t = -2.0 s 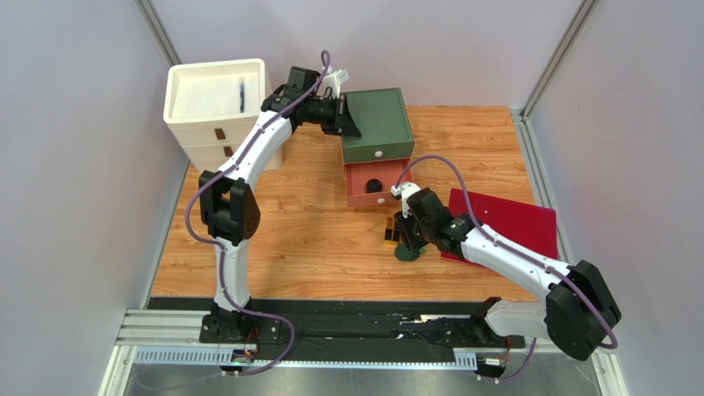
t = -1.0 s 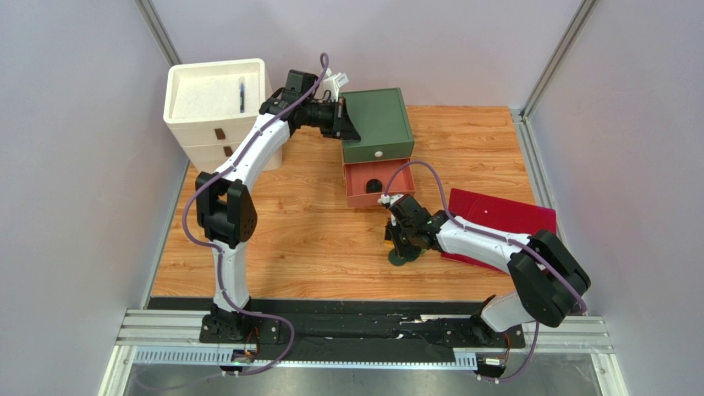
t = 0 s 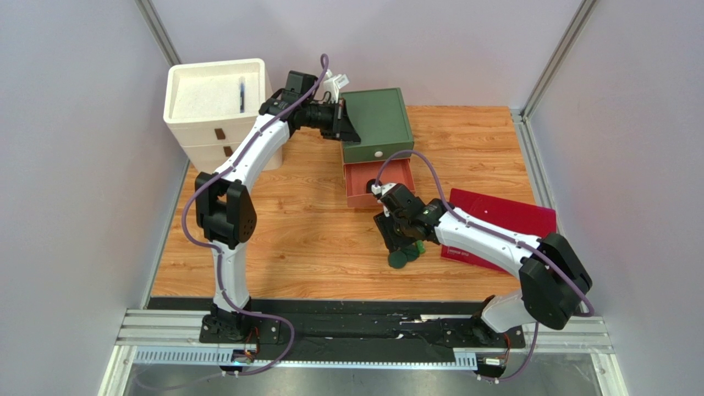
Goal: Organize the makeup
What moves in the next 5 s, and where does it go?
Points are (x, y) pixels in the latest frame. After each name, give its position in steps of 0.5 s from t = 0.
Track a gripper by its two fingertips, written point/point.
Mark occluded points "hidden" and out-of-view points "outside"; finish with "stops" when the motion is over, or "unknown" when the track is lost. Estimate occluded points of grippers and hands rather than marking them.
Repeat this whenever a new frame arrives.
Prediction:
dark green round compact: (397, 260) (397, 260) hidden hidden (398, 257) (393, 248) hidden hidden hidden (377, 172) (377, 172)
small green tube: (419, 244) (421, 244) hidden (427, 243) (434, 240) (433, 239) (432, 239) (432, 239) (432, 239) (432, 239) hidden
robot's right gripper: (388, 247)/(400, 240) (385, 263)/(396, 257) (385, 270)/(395, 264) (391, 268)/(402, 260) (397, 263)/(397, 263) (394, 256)/(394, 256) (390, 225)/(390, 225) (382, 187)/(382, 187) (380, 177)/(394, 168) (400, 198)/(414, 193) (406, 240)/(418, 237)

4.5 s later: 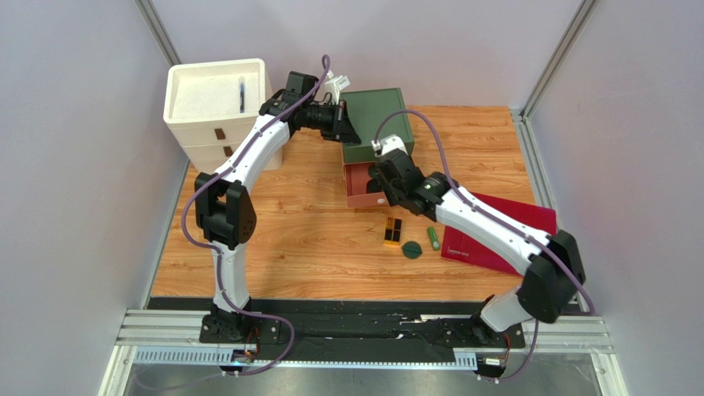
dark green round compact: (411, 250) (411, 250) hidden (411, 249) (411, 248) hidden hidden (386, 175) (386, 175) (386, 174) (385, 166)
robot's right gripper: (395, 192)/(409, 186) (407, 234)/(418, 231) (401, 255)/(412, 252) (406, 252)/(406, 252) (406, 243)/(406, 243) (407, 206)/(407, 206) (382, 175)/(384, 174) (391, 170)/(391, 170) (402, 199)/(402, 199) (398, 201)/(398, 201) (388, 186)/(388, 186)

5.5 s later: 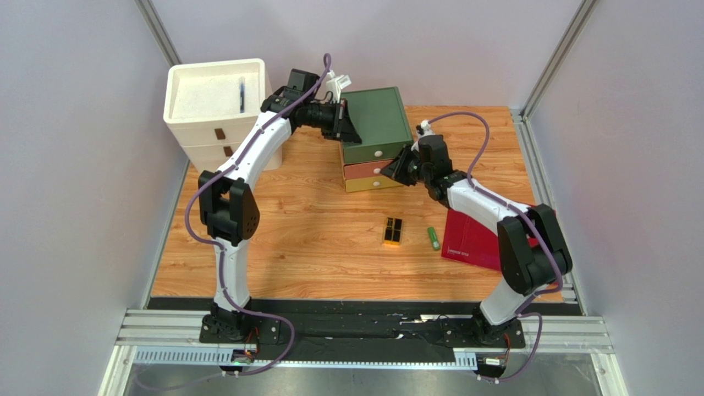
black and gold lipstick: (397, 231) (397, 231) (397, 249) stops
robot's right gripper: (383, 171)/(383, 171) (378, 199)/(388, 205) (372, 190)/(375, 198) (378, 185)/(380, 194) (376, 177)/(378, 185) (377, 180)/(377, 182) (378, 183)/(378, 185) (385, 206)/(385, 207) (386, 212)/(386, 212) (391, 175)/(402, 183) (426, 230)/(448, 232)

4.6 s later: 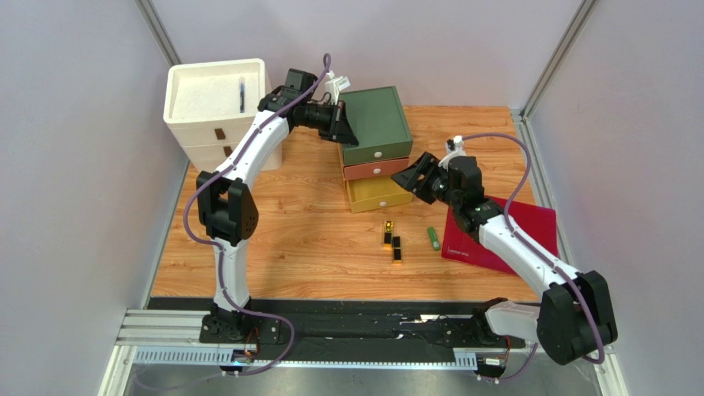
small green tube: (432, 239) (432, 239) (434, 239) (428, 216) (415, 182) (398, 180) (370, 187) hidden (352, 191) stops
robot's right gripper: (392, 177)/(405, 185) (427, 232)/(449, 233) (432, 244)/(445, 242) (430, 235)/(431, 235) (412, 183)/(413, 183) (397, 181)/(398, 181) (383, 178)/(396, 178) (383, 215)/(394, 210) (395, 263)/(407, 253) (391, 264)/(402, 255) (383, 262)/(402, 249)

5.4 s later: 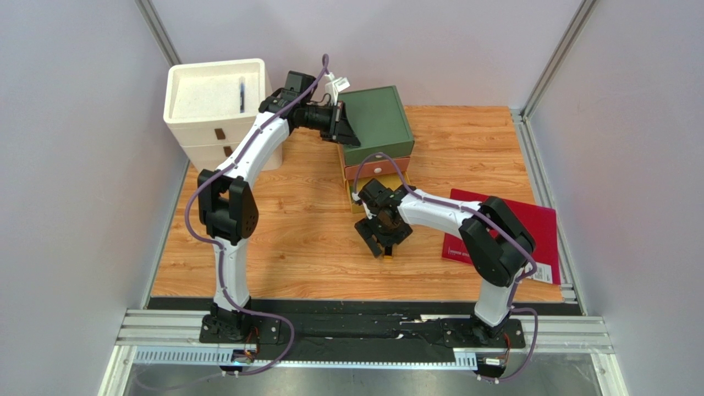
black and gold lipstick: (388, 248) (393, 247) (401, 241) hidden hidden (390, 187) (394, 188) hidden hidden hidden hidden
robot's right gripper: (377, 255)/(397, 243) (388, 247)/(391, 246) (397, 235)/(400, 232) (388, 192)/(390, 189) (387, 174)/(391, 170) (378, 184)/(400, 163) (375, 193)/(403, 178) (366, 225)/(395, 222) (367, 210)/(394, 211) (367, 206)/(391, 207) (369, 239)/(390, 239)

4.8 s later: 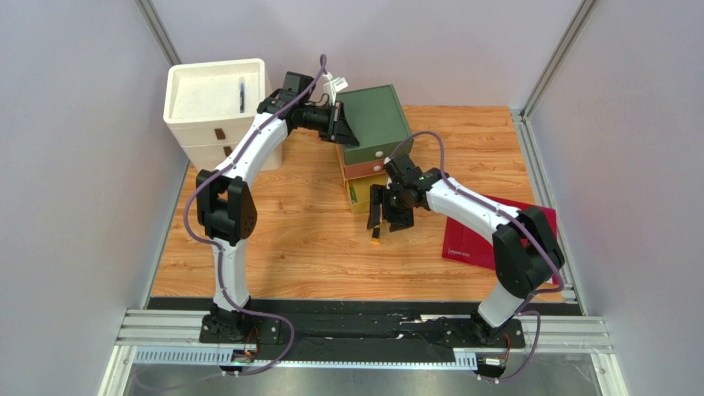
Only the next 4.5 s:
black and gold lipstick: (376, 230) (375, 229) (376, 229) (384, 230) (389, 222) hidden hidden hidden (370, 185) (370, 185)
robot's right gripper: (368, 228)/(388, 230) (365, 238)/(384, 237) (378, 234)/(385, 233) (382, 236)/(386, 235) (390, 228)/(394, 227) (381, 200)/(384, 200) (383, 190)/(386, 190) (382, 188)/(388, 186) (376, 185)/(389, 183) (405, 207)/(405, 207)

